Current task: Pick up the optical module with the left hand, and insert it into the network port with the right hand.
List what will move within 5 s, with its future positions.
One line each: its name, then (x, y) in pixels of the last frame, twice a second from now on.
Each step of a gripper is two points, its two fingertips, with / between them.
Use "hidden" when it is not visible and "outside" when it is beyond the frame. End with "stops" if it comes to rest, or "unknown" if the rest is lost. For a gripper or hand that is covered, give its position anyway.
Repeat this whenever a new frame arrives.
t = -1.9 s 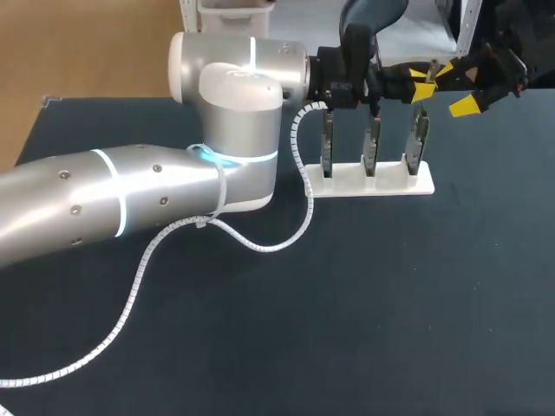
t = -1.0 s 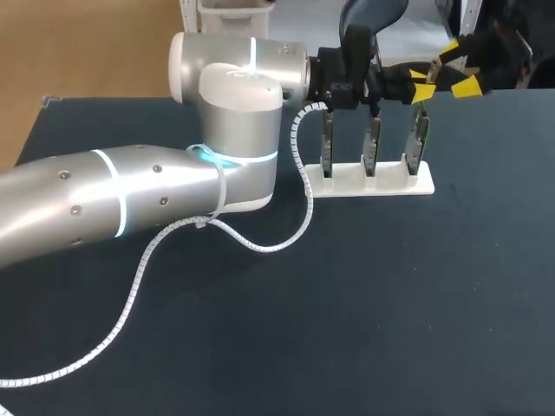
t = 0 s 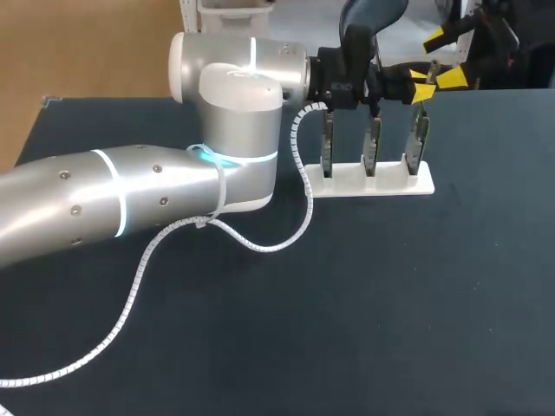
robot's left gripper: (430, 85)/(431, 89) (430, 85)/(431, 89) (429, 84)/(430, 89) (427, 78)/(434, 96) (416, 72)/(427, 104) (404, 92)/(416, 120) (410, 95)/(420, 124) (409, 98)/(419, 127) stops
robot's right gripper: (437, 81)/(424, 49) (434, 80)/(422, 52) (429, 69)/(427, 64) (429, 69)/(427, 64) (429, 69)/(427, 64) (430, 69)/(428, 64) (430, 69)/(428, 64) (430, 69)/(427, 64) (429, 69)/(427, 64) (429, 71)/(427, 66) (429, 78)/(428, 73)

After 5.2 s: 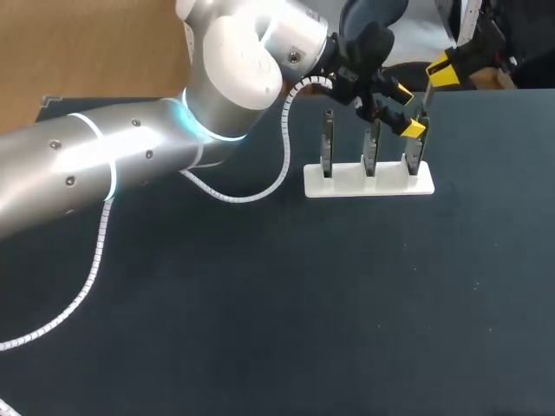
small silver optical module: (430, 88) (430, 92) (428, 97) stops
robot's right gripper: (431, 80)/(429, 75) (430, 83)/(428, 78) (428, 91)/(426, 87) (428, 93)/(426, 88) (429, 86)/(427, 81) (429, 88)/(427, 83) stops

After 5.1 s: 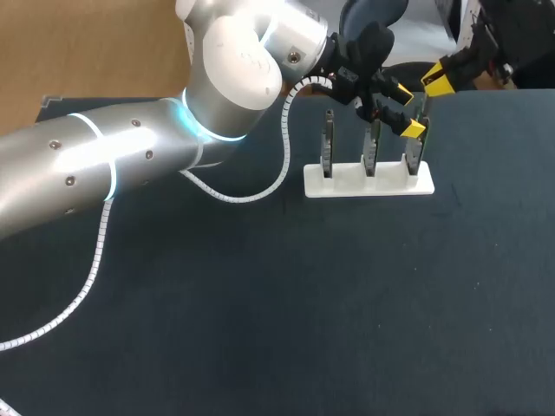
small silver optical module: (427, 99) (426, 100) (426, 102) (426, 103) (426, 104) (426, 104) (426, 104) (425, 105) (424, 109) (422, 115) (421, 117)
robot's right gripper: (426, 89)/(425, 84) (427, 90)/(425, 85) (427, 93)/(425, 88) (427, 100)/(423, 89) (440, 98)/(427, 68) (446, 82)/(436, 58) (432, 70)/(431, 68) (427, 78)/(427, 78) (426, 90)/(426, 90) (423, 103)/(423, 103) (422, 107)/(422, 107)

